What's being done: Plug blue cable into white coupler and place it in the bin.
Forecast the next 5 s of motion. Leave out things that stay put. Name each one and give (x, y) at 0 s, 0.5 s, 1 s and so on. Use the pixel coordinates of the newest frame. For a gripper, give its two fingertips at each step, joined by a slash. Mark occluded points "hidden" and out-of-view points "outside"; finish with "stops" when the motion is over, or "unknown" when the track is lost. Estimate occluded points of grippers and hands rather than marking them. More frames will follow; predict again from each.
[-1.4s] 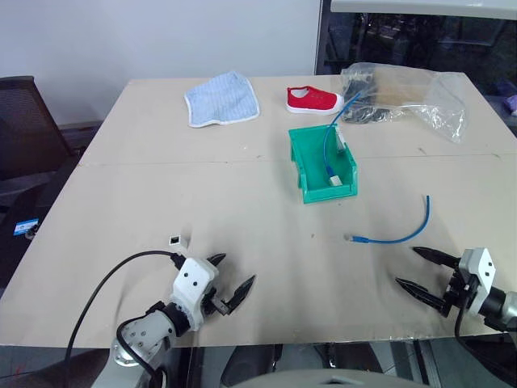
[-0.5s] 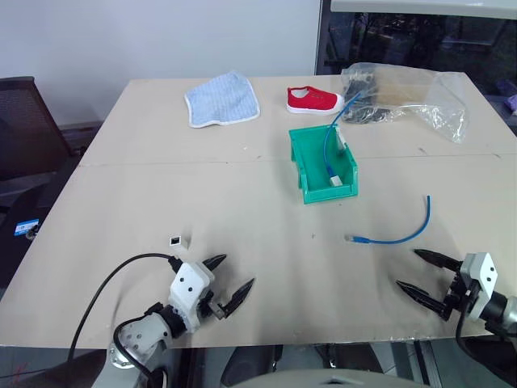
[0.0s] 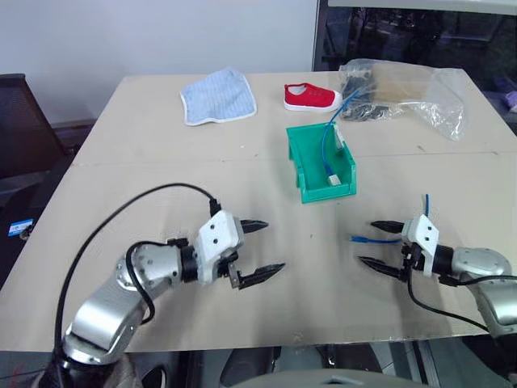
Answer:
blue network cable: (402, 237) (386, 232) (371, 228) (364, 225) (364, 224) (360, 228) (370, 217) (375, 195) (376, 192) (381, 188) (384, 189)
left gripper: (269, 224)/(286, 264) (271, 220)/(285, 258) (272, 216)/(283, 252) (288, 210)/(297, 244) (307, 214)/(311, 247) (317, 227)/(319, 238) (334, 218)/(335, 222) (338, 203)/(338, 206) (334, 199)/(334, 202) (333, 192)/(339, 209) (256, 178)/(284, 197)
right gripper: (370, 224)/(358, 257) (350, 220)/(342, 251) (331, 215)/(326, 245) (342, 211)/(333, 248) (375, 228)/(358, 261) (383, 232)/(365, 266) (364, 235)/(351, 259) (347, 196)/(337, 209) (343, 200)/(338, 204) (341, 197)/(337, 201) (347, 198)/(344, 202)

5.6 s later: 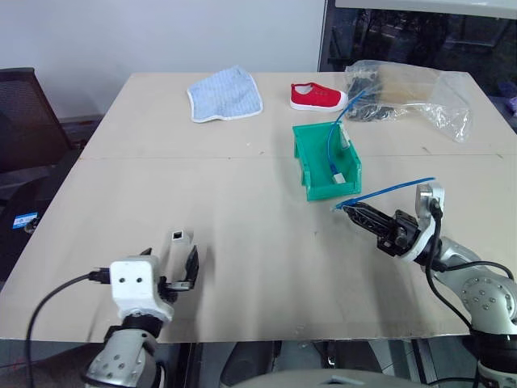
blue network cable: (382, 191) (383, 190) (383, 189) (370, 176) (355, 188) (352, 186) (353, 189) (351, 191) (334, 181) (331, 178) (341, 163)
white coupler: (182, 238) (182, 237) (218, 224) (299, 232) (304, 230) (305, 230) (305, 230) (305, 230) (304, 230) (304, 229) (310, 216)
left gripper: (152, 247)/(195, 245) (169, 234)/(202, 231) (216, 221)/(228, 222) (306, 231)/(308, 242) (310, 229)/(312, 240) (311, 230)/(313, 241) (311, 230)/(313, 241) (311, 230)/(312, 242) (309, 230)/(311, 241) (308, 224)/(311, 240) (298, 199)/(307, 228)
right gripper: (346, 203)/(343, 207) (345, 203)/(341, 207) (342, 205)/(338, 210) (320, 209)/(317, 215) (313, 224)/(310, 231) (312, 221)/(309, 228) (312, 221)/(309, 227) (312, 222)/(309, 228) (307, 221)/(305, 227) (309, 217)/(306, 223) (315, 200)/(313, 207)

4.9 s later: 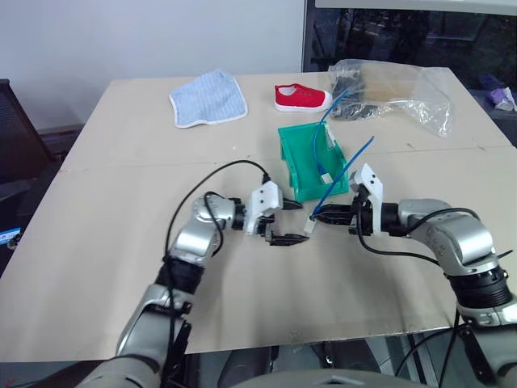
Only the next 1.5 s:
blue network cable: (341, 174) (340, 122) (328, 117) (326, 119)
white coupler: (309, 226) (312, 177) (307, 165) (305, 164)
left gripper: (304, 207)/(309, 238) (276, 167)/(299, 190) (266, 162)/(293, 183) (240, 205)/(267, 224)
right gripper: (315, 210)/(313, 217) (317, 162)/(315, 167) (342, 106)/(332, 118) (379, 177)/(361, 197)

